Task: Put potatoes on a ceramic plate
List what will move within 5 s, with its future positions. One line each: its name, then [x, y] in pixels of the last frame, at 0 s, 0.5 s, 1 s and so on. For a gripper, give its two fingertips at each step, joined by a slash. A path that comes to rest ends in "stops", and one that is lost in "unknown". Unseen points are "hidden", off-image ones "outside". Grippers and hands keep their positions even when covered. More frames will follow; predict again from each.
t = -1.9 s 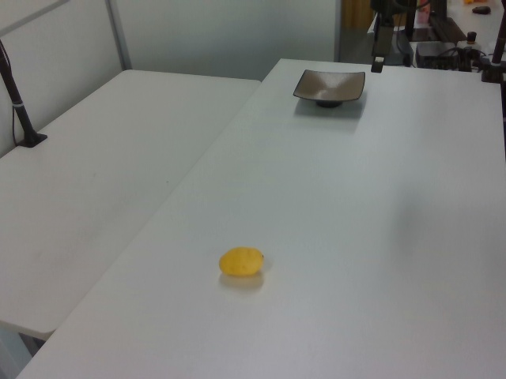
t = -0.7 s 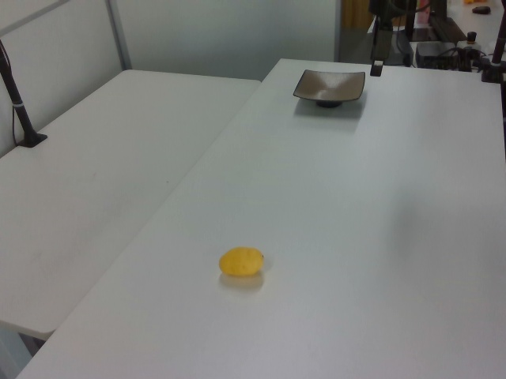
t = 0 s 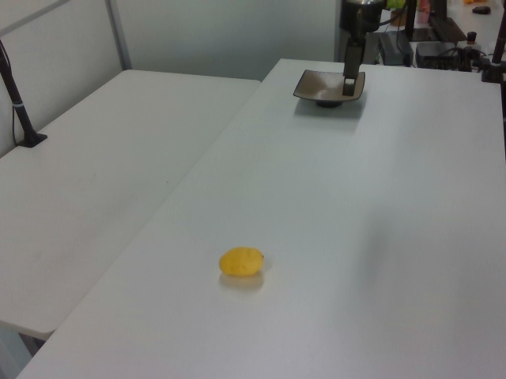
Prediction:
yellow potato: [241, 261] [241, 261] [241, 261] [241, 261] [241, 261] [241, 261] [240, 259] [246, 231] [286, 139] [333, 55] [356, 31]
gripper: [351, 81]/[347, 96] [314, 111]/[311, 128] [290, 164]/[289, 186] [265, 205]/[263, 232] [243, 234]/[241, 263] [240, 247]/[240, 279] [241, 256]/[239, 279] [235, 229]/[232, 250] [280, 125]/[271, 140] [337, 59]/[331, 68] [359, 35]/[356, 42]

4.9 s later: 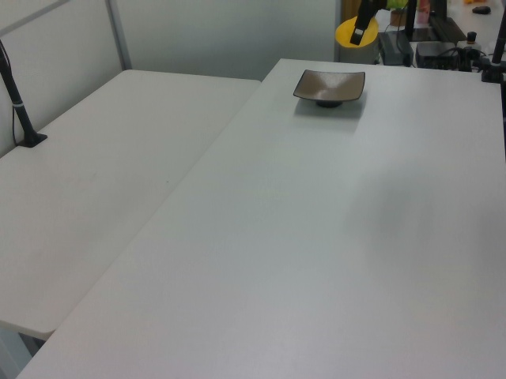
yellow potato: [357, 32] [353, 23] [341, 49] [330, 73] [325, 87] stops
gripper: [357, 38]/[354, 46] [354, 26]/[349, 35] [340, 46]/[334, 57] [332, 74]/[326, 86] [329, 84]/[321, 98] [331, 68]/[321, 85] [347, 37]/[340, 52] [396, 12]/[388, 19] [416, 12]/[404, 17] [406, 36]/[394, 47] [384, 55]/[374, 68]

